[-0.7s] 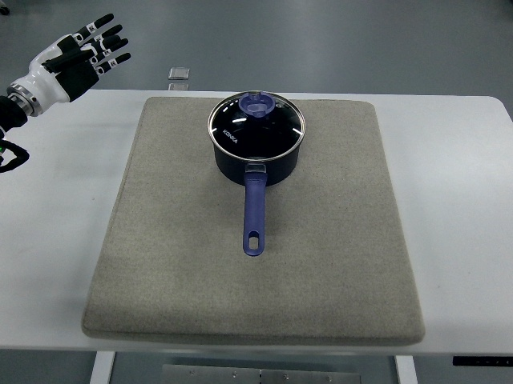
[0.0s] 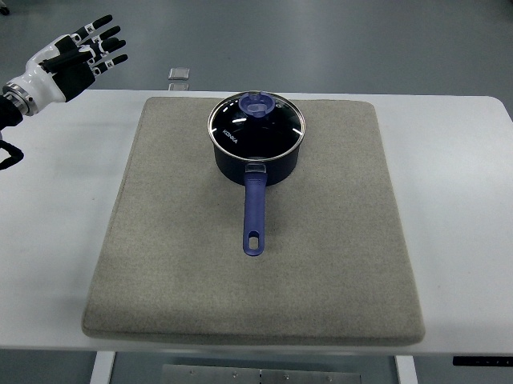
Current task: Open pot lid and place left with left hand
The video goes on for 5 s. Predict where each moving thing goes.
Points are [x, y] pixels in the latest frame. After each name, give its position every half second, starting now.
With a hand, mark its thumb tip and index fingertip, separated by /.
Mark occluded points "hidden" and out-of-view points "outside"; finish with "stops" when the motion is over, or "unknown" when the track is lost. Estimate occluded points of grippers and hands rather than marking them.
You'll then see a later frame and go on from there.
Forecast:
glass pot lid with blue knob: [256, 126] [256, 126] [256, 126] [256, 126] [256, 126] [256, 126] [256, 126] [252, 121] [229, 102] [164, 89] [146, 131]
white and black robot hand: [118, 42]/[111, 17] [146, 69]/[158, 25] [174, 96]/[205, 33] [212, 114]/[255, 65] [227, 121]/[270, 79] [237, 125]/[276, 88] [244, 122]/[274, 97] [241, 115]/[271, 91] [219, 95]/[249, 71] [161, 86]/[184, 58] [143, 128]/[162, 101]

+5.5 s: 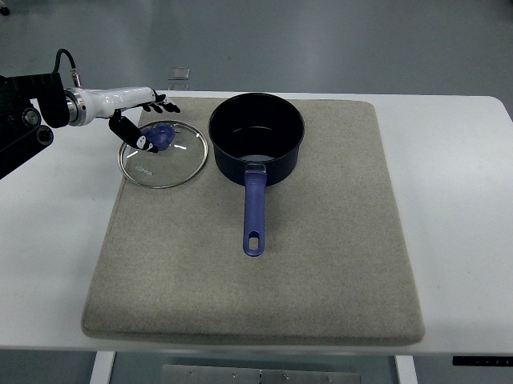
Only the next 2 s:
white and black robot hand: [156, 151]/[179, 110] [150, 103]/[154, 66] [140, 60]/[133, 31] [125, 43]/[130, 30] [118, 34]/[128, 30]

